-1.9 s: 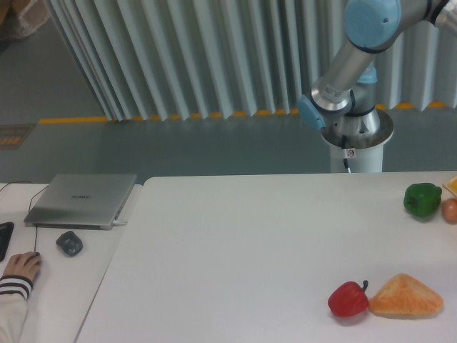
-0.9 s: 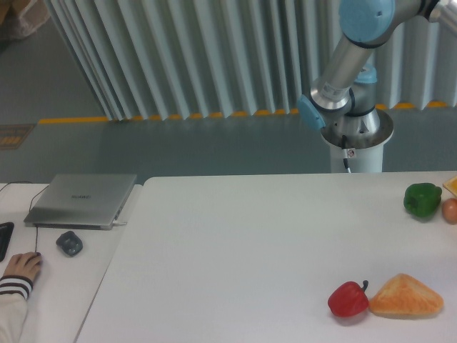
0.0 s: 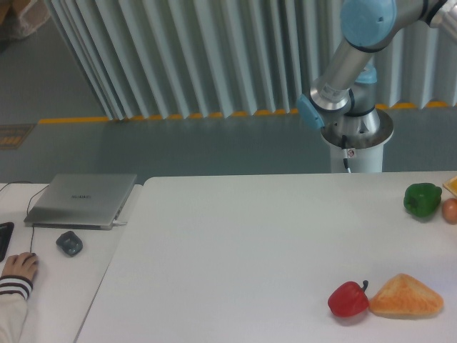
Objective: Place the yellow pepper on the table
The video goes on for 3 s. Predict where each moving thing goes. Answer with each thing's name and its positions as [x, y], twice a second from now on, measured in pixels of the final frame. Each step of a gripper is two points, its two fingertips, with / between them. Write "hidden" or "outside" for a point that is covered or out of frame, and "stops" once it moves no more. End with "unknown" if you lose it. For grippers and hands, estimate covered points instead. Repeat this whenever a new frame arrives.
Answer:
yellow pepper: hidden hidden [450, 235] [449, 249] [443, 265] [442, 270] [442, 272]
gripper: outside outside outside outside outside/[450, 254] outside/[438, 253] outside

